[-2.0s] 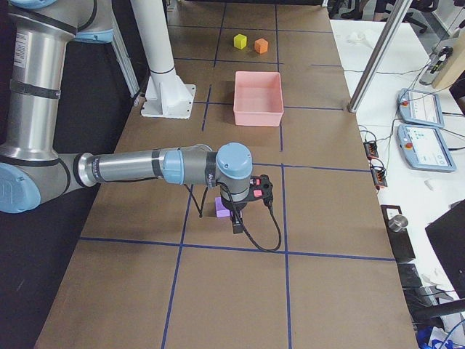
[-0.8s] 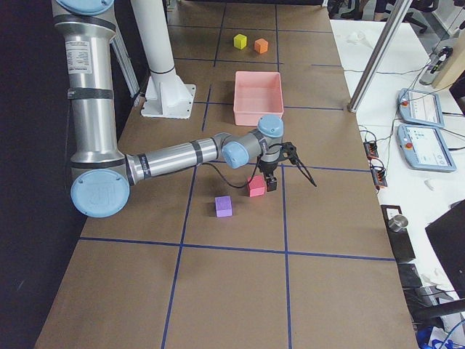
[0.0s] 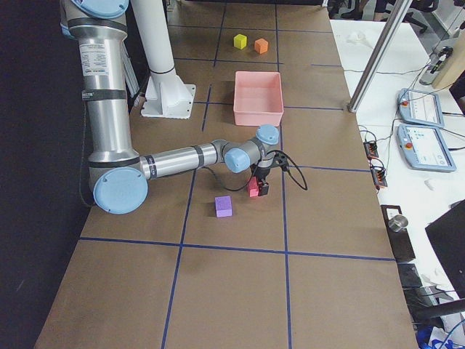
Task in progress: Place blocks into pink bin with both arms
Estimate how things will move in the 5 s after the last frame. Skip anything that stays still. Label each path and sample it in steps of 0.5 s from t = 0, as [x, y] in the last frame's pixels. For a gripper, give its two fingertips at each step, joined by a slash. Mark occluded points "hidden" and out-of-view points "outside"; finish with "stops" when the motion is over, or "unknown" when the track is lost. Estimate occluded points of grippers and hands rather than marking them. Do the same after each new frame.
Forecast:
red block: [256, 186] [255, 185] [255, 152] [255, 119] [254, 85] [257, 99] [259, 106] stops
robot's left gripper: outside outside outside outside [265, 6]/[261, 11] [265, 20]/[259, 26] [265, 34]/[258, 39] [265, 38]/[258, 43] [262, 42]/[255, 47] [260, 46]/[255, 49] [266, 46]/[262, 49]
robot's right gripper: [253, 179]/[259, 195] [252, 180]/[256, 191] [264, 147]/[267, 157] [267, 103]/[267, 112] [255, 83]/[253, 91] [255, 79]/[253, 91] [254, 83]/[253, 95] [253, 85]/[252, 97] [253, 88]/[251, 100] [255, 89]/[255, 101] [263, 96]/[265, 109]

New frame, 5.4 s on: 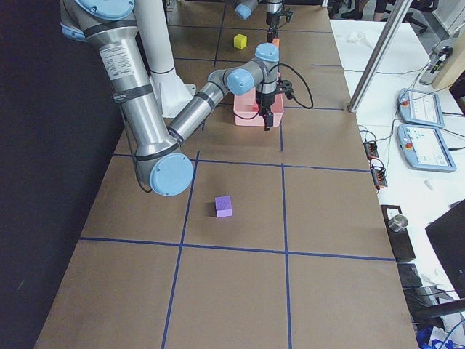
purple block: [223, 207] [223, 207] [223, 207] [223, 207] [224, 206] [225, 206] [235, 178] [250, 130] [252, 99] [247, 95] [246, 102]
orange block: [273, 45] [265, 60] [249, 84] [254, 87] [256, 87] [256, 87] hidden hidden [256, 87] stops
robot's left gripper: [271, 45]/[270, 49] [264, 59]/[264, 63] [260, 62]/[260, 68] [260, 61]/[259, 68] [259, 61]/[259, 68] [259, 61]/[259, 67] [258, 59]/[257, 66] [262, 47]/[258, 54] [268, 31]/[261, 37] [266, 28]/[260, 34] [263, 23]/[256, 29]
robot's right gripper: [261, 116]/[267, 130] [248, 143]/[256, 159] [232, 178]/[238, 196] [228, 192]/[232, 211] [223, 197]/[228, 215] [220, 204]/[224, 217] [228, 185]/[231, 196] [253, 131]/[254, 142] [252, 92]/[251, 100] [244, 88]/[242, 100] [248, 90]/[247, 102]

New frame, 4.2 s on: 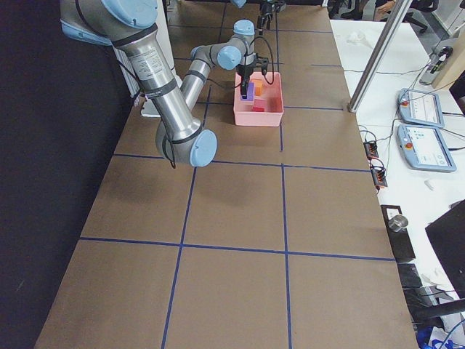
purple block: [248, 92] [247, 98] [246, 105] [245, 112] stops
yellow block: hidden hidden hidden [240, 41] [240, 41] [241, 41] [245, 41] [252, 39] [258, 37] [262, 46] [261, 61]
robot's left gripper: [267, 29]/[261, 35] [265, 26]/[259, 32] [259, 22]/[252, 28] [253, 25]/[248, 30] [245, 33]/[240, 38] [241, 37]/[235, 42] [239, 40]/[234, 45] [240, 41]/[236, 44] [257, 36]/[253, 40] [265, 40]/[264, 44] [257, 63]/[257, 68]
robot's right gripper: [247, 89]/[246, 98] [244, 88]/[242, 100] [252, 91]/[252, 104] [254, 94]/[255, 107] [254, 96]/[254, 109] [253, 97]/[254, 110] [253, 99]/[253, 112] [257, 104]/[260, 118] [262, 124]/[268, 139] [259, 158]/[268, 177] [244, 184]/[254, 205]

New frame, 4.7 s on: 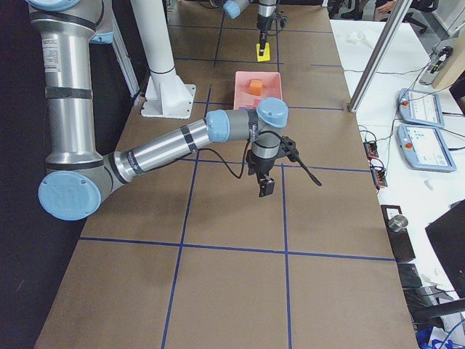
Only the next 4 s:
yellow block: [263, 52] [260, 71] [257, 90] [256, 97] stops
robot's left gripper: [261, 51]/[261, 56] [255, 64]/[255, 71] [257, 52]/[255, 59] [271, 25]/[265, 32] outside/[263, 4] outside stops
robot's right gripper: [251, 174]/[262, 194] [239, 189]/[249, 211] [235, 195]/[243, 217] [231, 200]/[237, 224] [223, 209]/[227, 234] stops

